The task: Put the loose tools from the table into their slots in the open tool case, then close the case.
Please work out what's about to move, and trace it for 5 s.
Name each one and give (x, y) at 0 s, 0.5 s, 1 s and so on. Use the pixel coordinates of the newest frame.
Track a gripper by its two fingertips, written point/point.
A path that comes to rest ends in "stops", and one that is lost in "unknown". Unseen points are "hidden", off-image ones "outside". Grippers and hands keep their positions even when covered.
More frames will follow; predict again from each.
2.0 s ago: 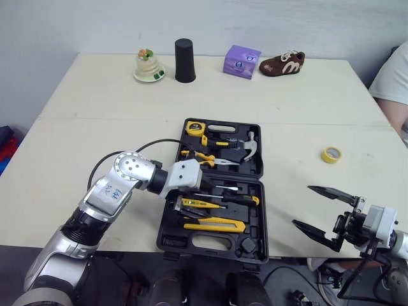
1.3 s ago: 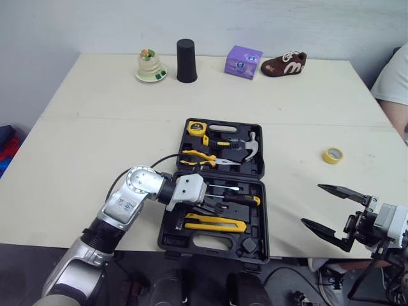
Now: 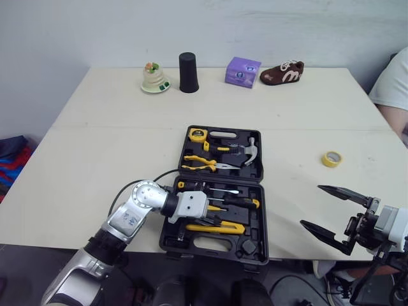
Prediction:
yellow tape roll: (331, 159) (334, 159) (336, 160) (336, 160) (335, 157) (332, 155) (331, 154) (333, 153) (332, 151) (330, 151) (327, 151)
left gripper: (222, 220)/(219, 225) (222, 221)/(219, 226) (222, 228)/(218, 233) (214, 205)/(214, 214) (145, 165)/(161, 176) (60, 152)/(90, 162) (102, 142)/(126, 159) (177, 132)/(191, 164) (202, 142)/(212, 178) (204, 146)/(212, 183) (204, 147)/(213, 185)
right gripper: (317, 185)/(300, 221) (318, 184)/(300, 218) (316, 185)/(298, 219) (332, 182)/(312, 214) (357, 177)/(332, 205) outside outside (347, 135)/(325, 155) (331, 141)/(317, 161) (331, 141)/(320, 165) (323, 148)/(317, 160)

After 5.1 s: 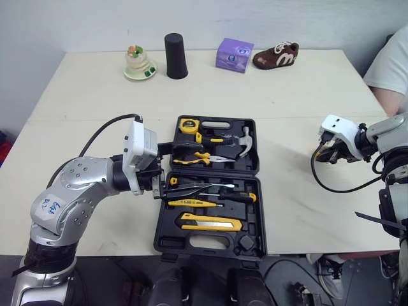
yellow utility knife: (209, 222) (210, 222) (211, 222) (212, 222) (213, 222) (215, 222) stops
yellow tape roll: (326, 151) (310, 164) (281, 209) (254, 242) (252, 239) (255, 240) (256, 241) stops
black plastic tool case: (212, 191) (213, 190) (214, 190) (215, 190) (217, 190) stops
left gripper: (204, 147)/(213, 185) (202, 160)/(205, 199) (196, 181)/(195, 223) (196, 197)/(194, 240) (196, 204)/(193, 248) (195, 201)/(193, 245) (194, 200)/(193, 243) (194, 200)/(192, 242) (192, 200)/(190, 242) (187, 198)/(185, 239) (173, 186)/(175, 224)
right gripper: (321, 149)/(316, 159) (311, 161)/(307, 173) (285, 206)/(282, 222) (258, 243)/(258, 257) (255, 239)/(255, 253) (257, 240)/(258, 254) (257, 239)/(262, 257) (257, 235)/(270, 262) (252, 235)/(265, 259) (246, 238)/(248, 244) (254, 229)/(255, 235)

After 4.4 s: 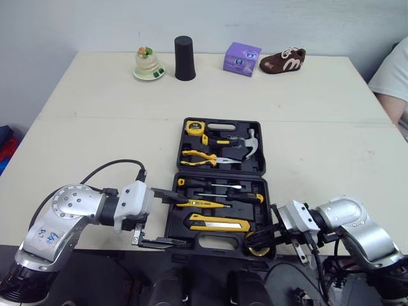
yellow utility knife: (217, 224) (216, 224) (215, 224) (215, 224) (215, 224) (215, 221) (214, 213) stops
yellow tape roll: (258, 244) (256, 243) (254, 243) (254, 243) (254, 242) (253, 239) (252, 229) stops
black plastic tool case: (221, 191) (219, 192) (218, 193) (218, 192) (218, 192) (218, 189) (216, 183) stops
left gripper: (189, 201)/(187, 242) (176, 188)/(177, 227) (163, 176)/(168, 211) (168, 174)/(171, 198) (173, 173)/(174, 185) (168, 168)/(171, 174) (146, 158)/(157, 168) (169, 147)/(172, 153) (183, 146)/(183, 150) stops
right gripper: (245, 240)/(247, 245) (252, 231)/(253, 237) (259, 222)/(260, 228) (259, 205)/(261, 211) (259, 188)/(261, 194) (266, 173)/(266, 181) (283, 161)/(276, 175) (264, 153)/(263, 159) (255, 153)/(255, 157) (251, 151)/(251, 155) (250, 148)/(251, 153)

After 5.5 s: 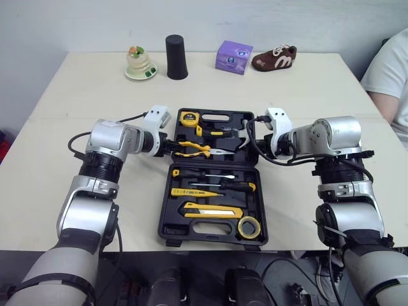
yellow utility knife: (211, 211) (212, 194) (213, 187) (209, 192) hidden hidden hidden hidden hidden hidden hidden
yellow tape roll: (249, 228) (249, 209) (250, 199) (245, 204) hidden hidden hidden hidden hidden hidden hidden
black plastic tool case: (214, 180) (215, 157) (218, 144) (217, 174) (221, 181) (221, 182) (222, 181) (225, 179) (228, 179) stops
left gripper: (184, 147)/(184, 151) (184, 132)/(184, 137) (172, 125)/(176, 129) (154, 149)/(161, 155) (119, 165)/(134, 180) (161, 139)/(164, 144) (177, 144)/(177, 148) (173, 160)/(173, 165) (206, 165)/(206, 170) (250, 167)/(249, 171) (264, 168)/(264, 172)
right gripper: (247, 144)/(248, 149) (251, 134)/(251, 139) (258, 123)/(255, 127) (271, 149)/(264, 156) (304, 176)/(292, 194) (274, 219)/(272, 225) (261, 220)/(261, 225) (264, 195)/(263, 199) (272, 189)/(270, 193) (280, 190)/(278, 194) (280, 188)/(278, 191)

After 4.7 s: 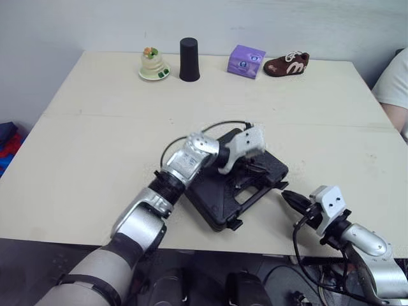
black plastic tool case: (230, 179) (227, 181) (225, 184) (224, 185) (225, 185) (224, 185) (229, 180) (228, 179) stops
left gripper: (267, 168)/(266, 172) (262, 168)/(262, 172) (257, 168)/(257, 172) (255, 169)/(254, 172) (256, 169)/(255, 173) (254, 168)/(253, 171) (240, 199)/(238, 203) (230, 210)/(228, 214) (225, 211)/(223, 214) (222, 210)/(220, 213) (220, 208)/(219, 212)
right gripper: (284, 191)/(281, 194) (278, 187)/(276, 190) (272, 183)/(270, 186) (274, 182)/(272, 186) (280, 186)/(278, 189) (270, 189)/(268, 192) (261, 206)/(259, 210) (250, 226)/(249, 230) (237, 229)/(237, 233) (230, 225)/(229, 230) (229, 221)/(228, 226)

